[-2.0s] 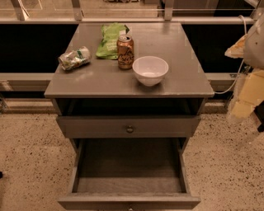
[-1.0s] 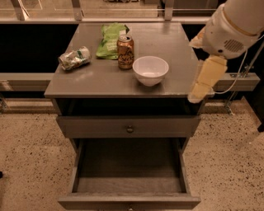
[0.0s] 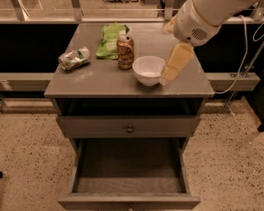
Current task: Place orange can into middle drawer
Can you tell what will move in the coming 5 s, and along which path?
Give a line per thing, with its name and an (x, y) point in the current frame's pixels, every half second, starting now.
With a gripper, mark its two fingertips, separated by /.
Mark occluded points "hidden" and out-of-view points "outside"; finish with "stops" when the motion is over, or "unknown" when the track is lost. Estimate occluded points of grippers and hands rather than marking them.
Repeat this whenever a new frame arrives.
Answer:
orange can: (125, 52) (125, 52) (125, 52) (125, 52) (125, 52) (124, 52) (123, 53) (117, 50) (109, 47) (112, 64) (122, 90)
robot gripper: (163, 82)/(163, 30) (148, 77)/(151, 27) (138, 71)/(146, 25) (130, 65)/(143, 23) (122, 58)/(141, 23) (118, 56)/(133, 31) (115, 53)/(126, 39) (110, 51)/(120, 36) (103, 49)/(112, 30) (107, 67)/(114, 45) (118, 95)/(123, 71)

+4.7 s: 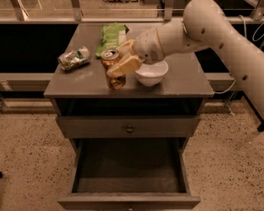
orange can: (113, 69) (126, 101) (141, 124) (150, 135) (149, 134) (149, 145) (150, 157) (150, 168) (149, 171) (149, 173) (151, 175)
robot gripper: (108, 73)/(115, 50) (122, 106)/(127, 82) (138, 130)/(142, 105) (146, 144)/(150, 118) (143, 144)/(149, 119) (143, 153)/(148, 131) (144, 165)/(149, 145) (145, 175)/(151, 156) (144, 177)/(150, 159) (143, 179)/(151, 160) (143, 181)/(152, 158)

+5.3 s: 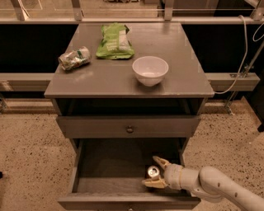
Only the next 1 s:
robot gripper: (143, 182)/(153, 157) (146, 193)/(159, 153) (155, 197)/(164, 153)

